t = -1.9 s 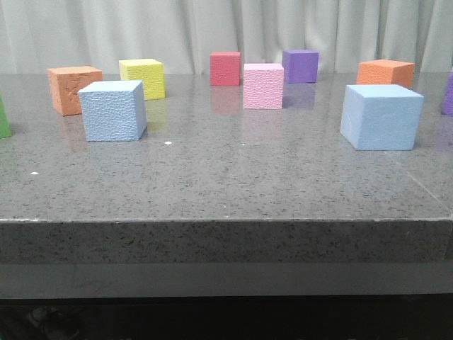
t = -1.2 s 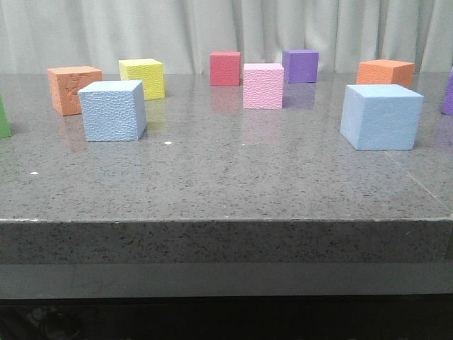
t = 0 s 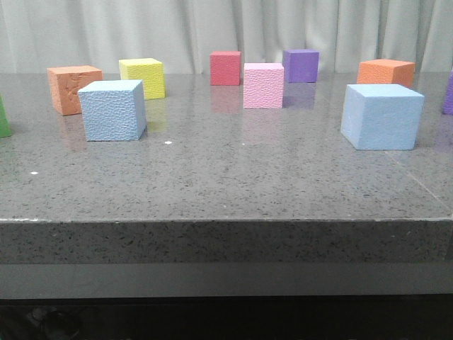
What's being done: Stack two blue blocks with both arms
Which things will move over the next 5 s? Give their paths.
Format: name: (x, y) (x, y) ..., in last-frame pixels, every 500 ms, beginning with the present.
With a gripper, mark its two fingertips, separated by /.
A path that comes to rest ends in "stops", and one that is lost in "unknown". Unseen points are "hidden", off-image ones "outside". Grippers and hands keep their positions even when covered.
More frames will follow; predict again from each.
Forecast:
light blue foam block: (382, 117) (382, 117) (382, 117) (382, 117) (383, 117) (372, 98) (293, 87) (254, 109) (247, 117) stops
robot's right gripper: outside outside outside (383, 35)/(443, 46) (348, 99)/(401, 106) (346, 103)/(386, 105) (263, 73)/(277, 64) (239, 119)/(240, 106) (230, 124)/(230, 104) (213, 33)/(243, 31) outside

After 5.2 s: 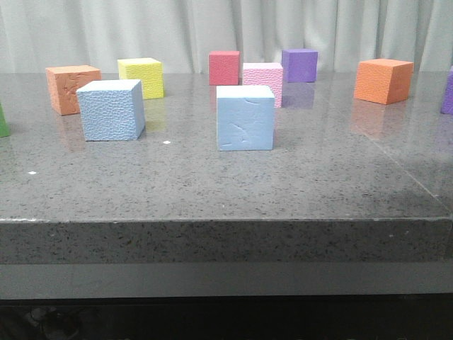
light blue foam block: (113, 110) (113, 110) (113, 110) (113, 110) (113, 110) (115, 110) (152, 54) (208, 41) (242, 42) (243, 58) (244, 62)
robot's left gripper: outside outside outside (59, 24)/(112, 29) (91, 90)/(140, 95) (99, 102)/(137, 105) (140, 50)/(167, 54) (221, 8)/(226, 20) (237, 26)/(239, 40) (242, 45)/(243, 61) (244, 43)/(245, 62)

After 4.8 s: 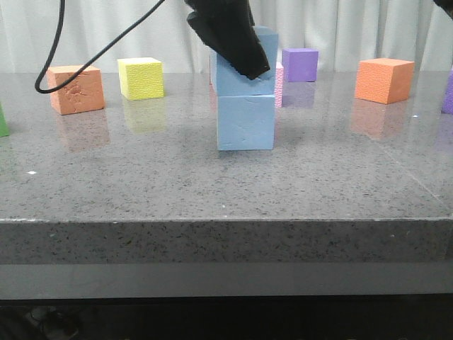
robot's left gripper: (244, 44)/(245, 62) (243, 8)/(247, 27) outside outside outside outside outside outside outside outside outside

